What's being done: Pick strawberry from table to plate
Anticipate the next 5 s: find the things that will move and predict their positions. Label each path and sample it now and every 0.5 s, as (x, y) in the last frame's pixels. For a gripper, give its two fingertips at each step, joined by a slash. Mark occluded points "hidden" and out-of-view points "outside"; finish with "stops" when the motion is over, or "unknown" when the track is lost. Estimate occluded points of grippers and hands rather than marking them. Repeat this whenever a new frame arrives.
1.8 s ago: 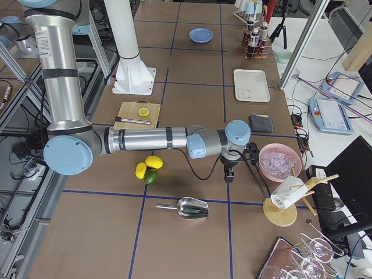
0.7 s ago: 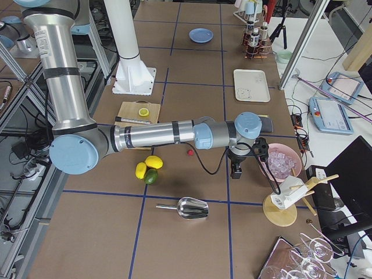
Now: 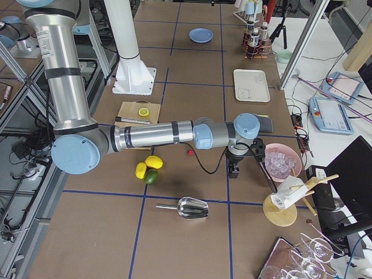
blue plate: (201, 35) (201, 35) (201, 35) (201, 35) (203, 36) (208, 36) (212, 36) (213, 45) (205, 64) (197, 79) (197, 80)
robot's left gripper: (215, 4)/(211, 8) (211, 19)/(207, 22) (208, 25)/(204, 28) (206, 28)/(202, 31) (205, 30)/(202, 32) (205, 31)/(205, 31) (212, 29)/(211, 29) (211, 41)/(211, 41) (200, 63)/(200, 63) (195, 72)/(195, 72) (195, 73)/(195, 74)

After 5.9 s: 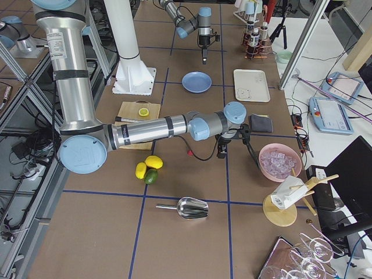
red strawberry: (190, 152) (190, 152) (190, 152) (190, 152) (190, 152) (190, 152) (192, 149) (195, 138) (200, 112) (199, 95) (197, 79)
robot's left gripper: (203, 63)/(203, 65) (205, 60)/(206, 61) (205, 59)/(205, 60) (205, 58)/(205, 60) (206, 58)/(207, 59) (206, 58)/(207, 59) (206, 57)/(207, 58) (206, 57)/(206, 58) (205, 50)/(206, 51) (208, 41)/(208, 42) (209, 31)/(207, 33)
robot's right gripper: (218, 139)/(218, 155) (205, 134)/(203, 149) (200, 139)/(198, 153) (193, 140)/(190, 153) (189, 141)/(187, 154) (190, 145)/(188, 153) (191, 146)/(190, 152) (197, 135)/(196, 140) (201, 103)/(200, 107) (197, 84)/(195, 88) (198, 77)/(196, 80)

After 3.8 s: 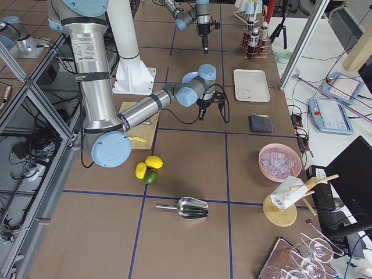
red strawberry: (201, 119) (199, 101) (198, 84) (197, 79) (197, 81) (196, 82) hidden hidden hidden hidden (196, 82)
robot's left gripper: (205, 54)/(205, 54) (207, 45)/(207, 45) (209, 33)/(207, 35) (209, 29)/(207, 32) (209, 29)/(207, 32) (209, 29)/(207, 32) (209, 29)/(207, 32) (212, 24)/(209, 28) (217, 14)/(214, 19) outside/(221, 5) outside/(220, 3)
robot's right gripper: (202, 115)/(201, 119) (198, 90)/(197, 94) (198, 78)/(196, 81) (198, 77)/(196, 81) (197, 79)/(195, 82) (197, 80)/(195, 83) (198, 76)/(194, 84) (200, 77)/(195, 88) (205, 89)/(201, 101) (209, 109)/(207, 122) (212, 121)/(211, 135)

